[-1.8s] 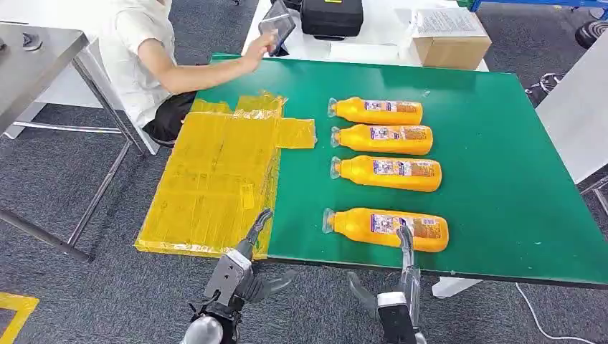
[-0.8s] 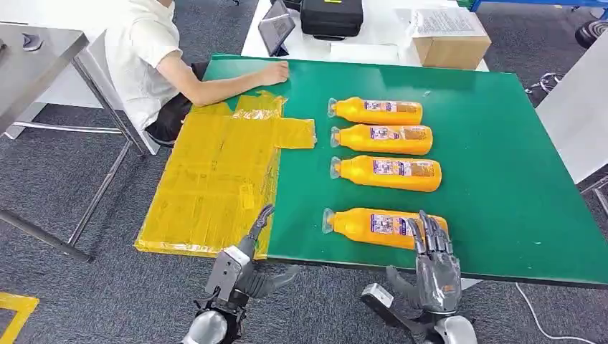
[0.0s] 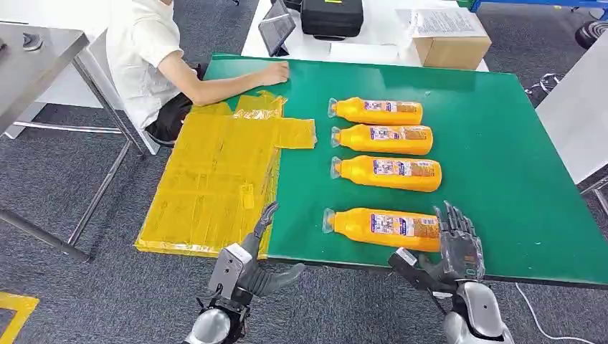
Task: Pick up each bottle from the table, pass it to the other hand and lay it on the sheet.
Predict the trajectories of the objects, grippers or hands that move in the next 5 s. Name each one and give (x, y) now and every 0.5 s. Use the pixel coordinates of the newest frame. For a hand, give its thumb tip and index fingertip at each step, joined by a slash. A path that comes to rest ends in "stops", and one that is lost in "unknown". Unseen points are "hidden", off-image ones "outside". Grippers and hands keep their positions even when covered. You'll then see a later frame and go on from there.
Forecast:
orange detergent bottle: (388, 229) (387, 227) (384, 221) (383, 219) (369, 215) (356, 211) (333, 210) (276, 222) (252, 222) (251, 213) (243, 196)
left robot hand: (304, 266)/(277, 203) (306, 265)/(278, 203) (309, 262)/(281, 199) (310, 259)/(283, 197) (299, 256)/(271, 199) (289, 253)/(259, 202) (281, 250)/(251, 203) (285, 248)/(262, 196) (283, 245)/(257, 197) (277, 242)/(241, 204) (265, 225)/(224, 191)
right robot hand: (422, 257)/(437, 207) (414, 250)/(428, 201) (407, 243)/(418, 197) (405, 242)/(414, 201) (389, 243)/(401, 203) (374, 244)/(387, 204) (353, 247)/(365, 207) (306, 261)/(311, 213) (281, 270)/(285, 213) (269, 277)/(278, 208) (273, 273)/(297, 208)

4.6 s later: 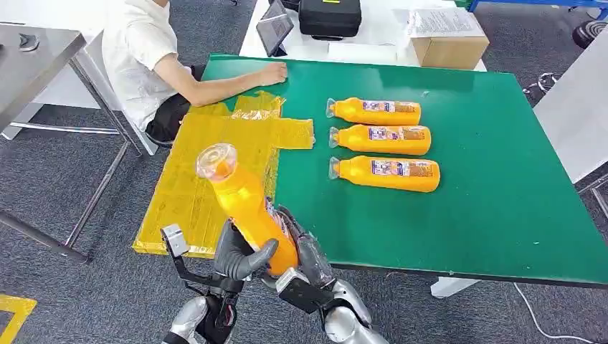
orange detergent bottle: (251, 211) (241, 192) (241, 179) (271, 189) (261, 191) (251, 192) (255, 202) (255, 202) (255, 202) (247, 199) (241, 156)
orange detergent bottle: (388, 173) (388, 173) (388, 173) (388, 173) (388, 173) (388, 173) (388, 173) (388, 173) (403, 220) stops
left robot hand: (275, 241)/(237, 205) (263, 221)/(221, 187) (253, 207)/(217, 173) (253, 219)/(255, 173) (252, 220)/(252, 170) (251, 220)/(249, 168) (267, 230)/(266, 175) (271, 209)/(258, 152) (276, 205)/(263, 147) (274, 223)/(252, 164) (272, 244)/(239, 174)
right robot hand: (267, 278)/(276, 207) (274, 272)/(302, 209) (288, 261)/(334, 206) (322, 233)/(385, 188) (339, 222)/(407, 188) (356, 211)/(430, 187) (350, 224)/(412, 191) (374, 246)/(409, 195) (384, 252)/(409, 197) (394, 253)/(421, 203) (423, 259)/(448, 212)
human hand on the left: (279, 65)/(287, 66) (279, 65)/(287, 66) (280, 64)/(287, 65) (282, 64)/(289, 65) (283, 66)/(291, 69) (285, 68)/(293, 72) (287, 71)/(295, 75) (342, 157)/(339, 173) (350, 197)/(342, 214) (299, 190)/(296, 209) (268, 147)/(264, 166)
human hand on the right: outside outside (238, 13)/(244, 9) (284, 50)/(292, 46) (287, 63)/(296, 62) (291, 75)/(300, 79) (290, 77)/(299, 81) (287, 78)/(295, 83) stops

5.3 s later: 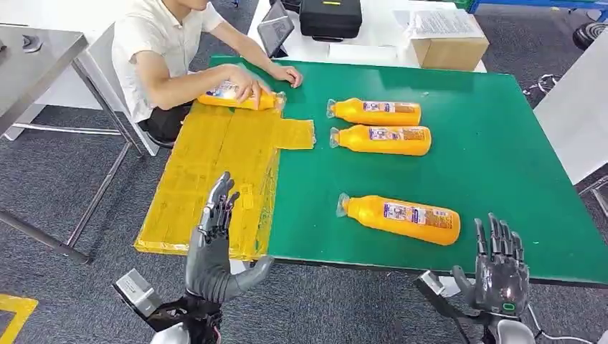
orange detergent bottle: (401, 219) (401, 219) (398, 214) (396, 209) (394, 203) (372, 197) (329, 194) (293, 201) (253, 212) (238, 205) (216, 187)
left robot hand: (271, 258)/(228, 173) (275, 258)/(231, 171) (280, 254)/(241, 165) (282, 251)/(244, 162) (284, 250)/(246, 162) (287, 250)/(256, 177) (295, 254)/(276, 201) (301, 254)/(281, 201) (290, 244)/(265, 194) (274, 232)/(240, 196) (253, 208)/(207, 186)
right robot hand: (455, 267)/(477, 220) (447, 263)/(461, 216) (422, 240)/(432, 191) (410, 234)/(422, 186) (409, 233)/(423, 193) (381, 231)/(396, 193) (331, 232)/(348, 192) (302, 241)/(314, 199) (281, 259)/(281, 211) (263, 266)/(273, 206) (255, 279)/(263, 222)
human hand on the left: (267, 88)/(257, 105) (290, 116)/(295, 122) (288, 116)/(294, 122) (287, 117)/(294, 122) (289, 120)/(295, 125) (286, 119)/(292, 124) (287, 117)/(294, 122) (287, 116)/(294, 121) (286, 115)/(293, 121) (287, 115)/(293, 121) (311, 118)/(315, 130)
human hand on the right: (287, 81)/(295, 86) (285, 83)/(294, 88) (283, 87)/(290, 92) (282, 88)/(289, 94) (282, 91)/(290, 97) (280, 91)/(288, 96) stops

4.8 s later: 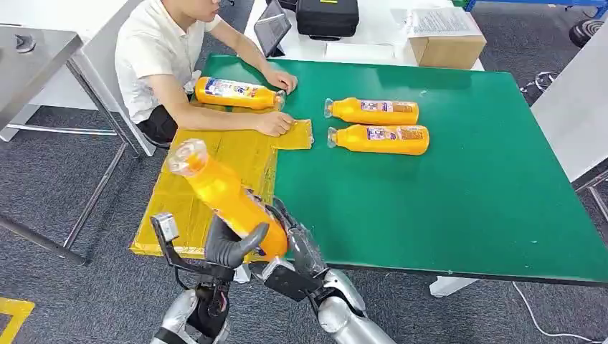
orange detergent bottle: (231, 201) (200, 170) (244, 191) (245, 198) (249, 205) (252, 211) (250, 209) (243, 180) (232, 121) (234, 114) (234, 111)
orange detergent bottle: (383, 139) (383, 139) (387, 194) (395, 215) (395, 216) (395, 217) (395, 217) (397, 216) (401, 214) stops
left robot hand: (265, 225)/(226, 198) (239, 189)/(186, 173) (239, 209)/(237, 172) (245, 216)/(245, 179) (244, 223)/(248, 177) (244, 226)/(250, 172) (253, 214)/(240, 156) (261, 211)/(235, 150) (266, 222)/(237, 158) (268, 225)/(238, 159) (272, 228)/(244, 163)
right robot hand: (253, 269)/(269, 203) (258, 290)/(256, 243) (258, 290)/(281, 225) (274, 269)/(303, 205) (278, 266)/(310, 205) (283, 265)/(316, 207) (295, 272)/(311, 216) (333, 276)/(336, 221) (394, 273)/(391, 221) (399, 271)/(388, 221) (396, 257)/(386, 209)
human hand on the left: (287, 115)/(294, 121) (338, 121)/(339, 141) (343, 176)/(338, 195) (353, 186)/(350, 197) (316, 149)/(317, 158) (277, 120)/(281, 128) (243, 159)/(248, 174) (217, 158)/(218, 178) (212, 102)/(204, 123) (220, 102)/(213, 123) (234, 127)/(230, 142)
human hand on the right: (281, 86)/(289, 92) (282, 86)/(290, 92) (283, 86)/(291, 92) (283, 86)/(291, 92) (236, 43)/(238, 48) (193, 3)/(189, 7) stops

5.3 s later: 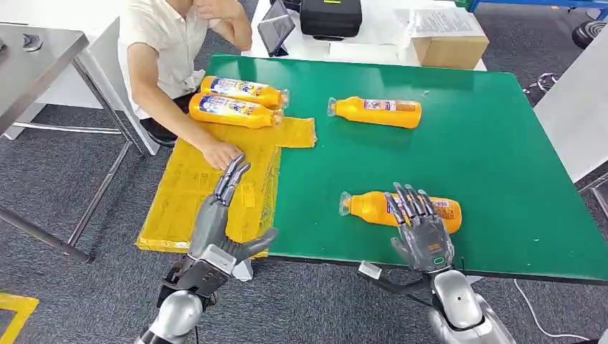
orange detergent bottle: (402, 211) (402, 211) (402, 211) (402, 211) (402, 211) (401, 208) (397, 206) (384, 205) (367, 205) (343, 207) (320, 210)
orange detergent bottle: (376, 113) (376, 113) (376, 113) (376, 113) (376, 113) (376, 113) (376, 113) (376, 113) (377, 125) (378, 155) (380, 185)
left robot hand: (275, 230)/(249, 165) (278, 234)/(254, 166) (281, 239)/(257, 172) (287, 243)/(268, 174) (294, 239)/(276, 169) (295, 239)/(278, 169) (293, 239)/(275, 169) (287, 239)/(263, 170) (287, 240)/(260, 173) (294, 243)/(268, 179) (301, 245)/(275, 185)
right robot hand: (392, 239)/(386, 194) (390, 237)/(386, 190) (423, 236)/(425, 186) (422, 234)/(427, 184) (407, 232)/(414, 182) (405, 228)/(416, 180) (409, 231)/(423, 186) (397, 239)/(411, 201) (378, 246)/(394, 212) (348, 252)/(368, 218) (318, 257)/(343, 224)
human hand on the left: (237, 150)/(238, 160) (239, 150)/(240, 160) (237, 149)/(238, 159) (237, 149)/(238, 159) (238, 149)/(239, 159) (238, 149)/(239, 159) (242, 148)/(243, 157) (250, 142)/(251, 150) (265, 144)/(267, 153) (292, 160)/(295, 171) (318, 175)/(323, 189)
human hand on the right: (198, 3)/(193, 3) (192, 4)/(185, 1) (194, 4)/(188, 1) (194, 4)/(187, 1) (194, 4)/(187, 1) (194, 4)/(187, 3) (195, 5)/(189, 4) (191, 5)/(185, 3) (192, 6)/(186, 5) (200, 9)/(193, 12) (209, 12)/(201, 18)

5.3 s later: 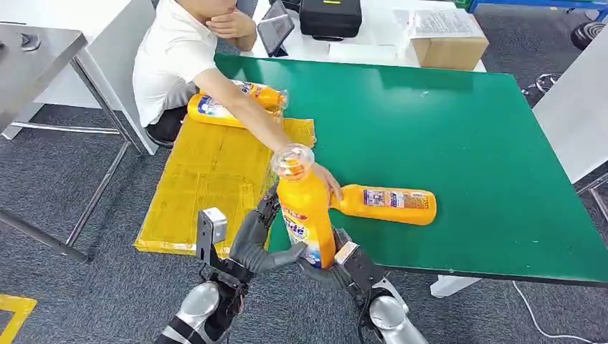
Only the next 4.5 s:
orange detergent bottle: (306, 211) (307, 219) (312, 215) (296, 219) (292, 222) (287, 225) (274, 219) (255, 206) (219, 182) (235, 198)
left robot hand: (305, 246)/(280, 188) (304, 249)/(279, 192) (305, 255)/(283, 198) (305, 243)/(271, 198) (304, 242)/(269, 199) (302, 240)/(267, 201) (291, 226)/(252, 195) (272, 211)/(237, 184) (228, 201)/(236, 163) (239, 211)/(253, 178)
right robot hand: (300, 260)/(328, 228) (306, 264)/(330, 228) (318, 258)/(337, 220) (302, 261)/(321, 223) (292, 265)/(314, 223) (281, 268)/(307, 223) (279, 267)/(304, 215) (306, 261)/(341, 201) (445, 245)/(531, 173) (444, 242)/(521, 171)
human hand on the left: (334, 184)/(340, 200) (297, 147)/(301, 156) (263, 147)/(265, 157) (264, 147)/(266, 157) (264, 147)/(266, 157) (263, 147)/(265, 157) (266, 148)/(265, 158) (270, 149)/(266, 159) (280, 145)/(278, 155) (285, 149)/(284, 163)
human hand on the right: (214, 14)/(206, 22) (203, 3)/(198, 7) (197, 3)/(191, 1) (196, 3)/(190, 1) (195, 3)/(189, 1) (194, 3)/(188, 1) (193, 3)/(187, 1) (192, 4)/(187, 2) (194, 3)/(188, 1) (199, 3)/(193, 1)

